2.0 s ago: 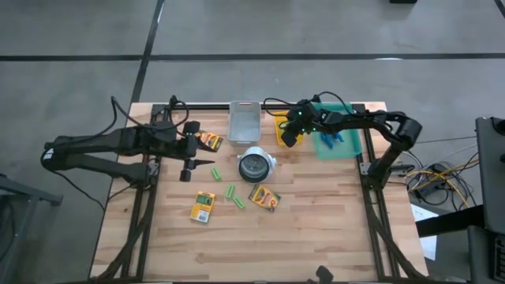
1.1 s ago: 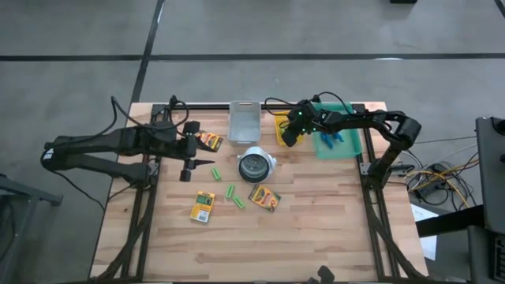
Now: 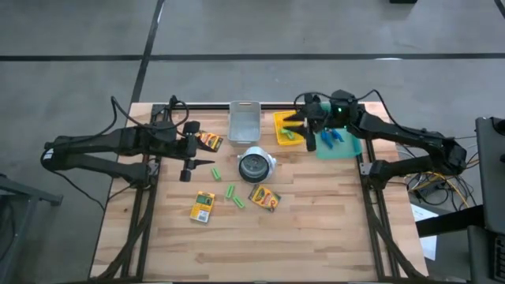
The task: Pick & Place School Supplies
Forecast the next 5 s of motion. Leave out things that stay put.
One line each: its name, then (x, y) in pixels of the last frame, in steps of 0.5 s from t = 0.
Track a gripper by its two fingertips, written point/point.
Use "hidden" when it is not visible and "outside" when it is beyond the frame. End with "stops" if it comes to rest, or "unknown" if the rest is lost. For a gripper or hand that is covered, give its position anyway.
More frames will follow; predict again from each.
robot's left gripper: (215, 151)/(214, 161) (215, 151)/(214, 161) (215, 151)/(214, 161) (215, 155)/(214, 165) (213, 162)/(211, 171) (214, 168)/(212, 176) (226, 155)/(226, 164) (221, 140)/(222, 151) (199, 140)/(200, 151) (186, 142)/(187, 152) (186, 142)/(187, 152)
robot's right gripper: (283, 128)/(282, 122) (279, 171)/(276, 163) (266, 195)/(263, 187) (248, 202)/(248, 194) (241, 202)/(241, 195) (233, 200)/(234, 194) stops

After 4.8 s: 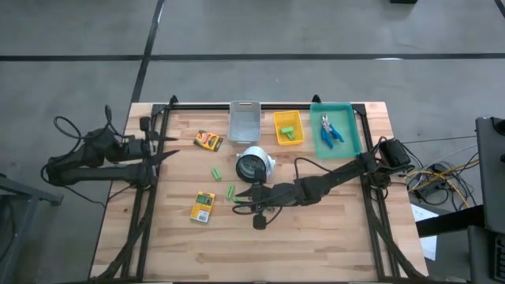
robot's right gripper: (235, 201)/(235, 196) (235, 192)/(236, 186) (238, 194)/(240, 188) (243, 203)/(248, 194) (235, 207)/(241, 199) (235, 211)/(241, 203) (234, 208)/(240, 201) (237, 207)/(243, 200) (238, 206)/(241, 201) (239, 204)/(240, 203) (236, 203)/(237, 201)

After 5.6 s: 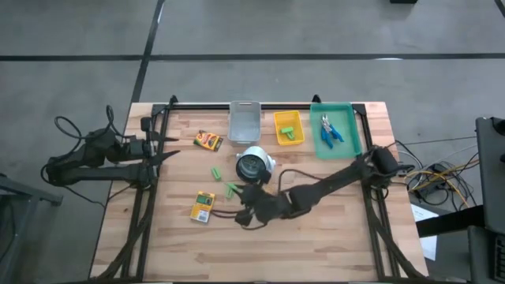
green battery: (234, 187) (251, 175) (278, 156) (291, 127) (291, 118) hidden hidden hidden hidden hidden (290, 123)
robot's right gripper: (233, 187)/(234, 185) (249, 175)/(249, 172) (280, 159)/(280, 157) (292, 129)/(293, 127) (291, 120)/(292, 119) (288, 125)/(289, 124) (286, 128)/(287, 127) (286, 129)/(287, 128) (285, 126)/(287, 125) (283, 124)/(287, 122) (279, 114)/(281, 109)

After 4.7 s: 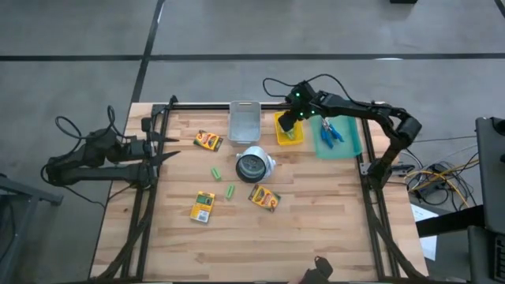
robot's left gripper: (187, 143)/(188, 153) (187, 143)/(188, 153) (187, 143)/(188, 153) (187, 143)/(188, 153) (187, 143)/(188, 153) (187, 143)/(188, 153) (187, 143)/(188, 153) (187, 143)/(188, 153) (187, 143)/(187, 147) (191, 143)/(192, 143) (197, 144)/(201, 143)
robot's right gripper: (282, 118)/(285, 115) (280, 119)/(281, 114) (289, 146)/(288, 139) (297, 163)/(296, 154) (299, 158)/(297, 150) stops

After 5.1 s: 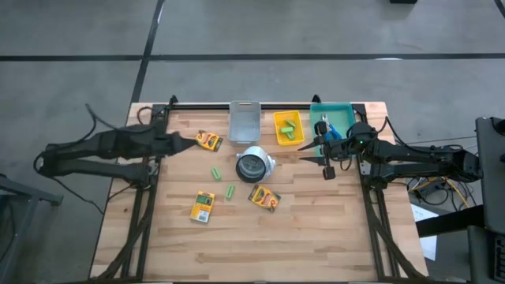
green battery: (215, 174) (215, 174) (215, 174) (216, 174) (216, 174) (218, 175) (217, 175) (216, 176) (216, 176) (218, 169) (226, 150)
robot's left gripper: (199, 146)/(203, 144) (209, 154)/(215, 149) (209, 166)/(216, 162) (208, 170)/(219, 165) (208, 174)/(220, 169) (209, 173)/(221, 168) (209, 174)/(219, 169) (211, 178)/(219, 172) (213, 176)/(216, 174) (213, 173)/(217, 171) (213, 149)/(217, 148)

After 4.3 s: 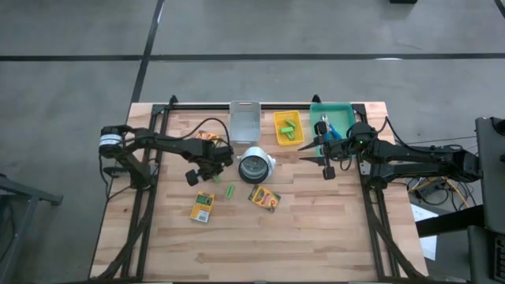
green battery: (215, 177) (223, 158) (231, 139) (240, 132) (252, 142) (257, 149) stops
robot's left gripper: (213, 176)/(216, 174) (213, 162)/(216, 160) (222, 134)/(225, 134) (241, 128)/(243, 131) (253, 140)/(253, 145) (258, 149)/(257, 153) stops
robot's right gripper: (299, 158)/(297, 150) (299, 158)/(297, 150) (299, 158)/(297, 151) (299, 158)/(297, 150) (299, 158)/(297, 151) (299, 158)/(297, 150) (301, 152)/(299, 145) (291, 133)/(290, 126) (266, 139)/(266, 129) stops

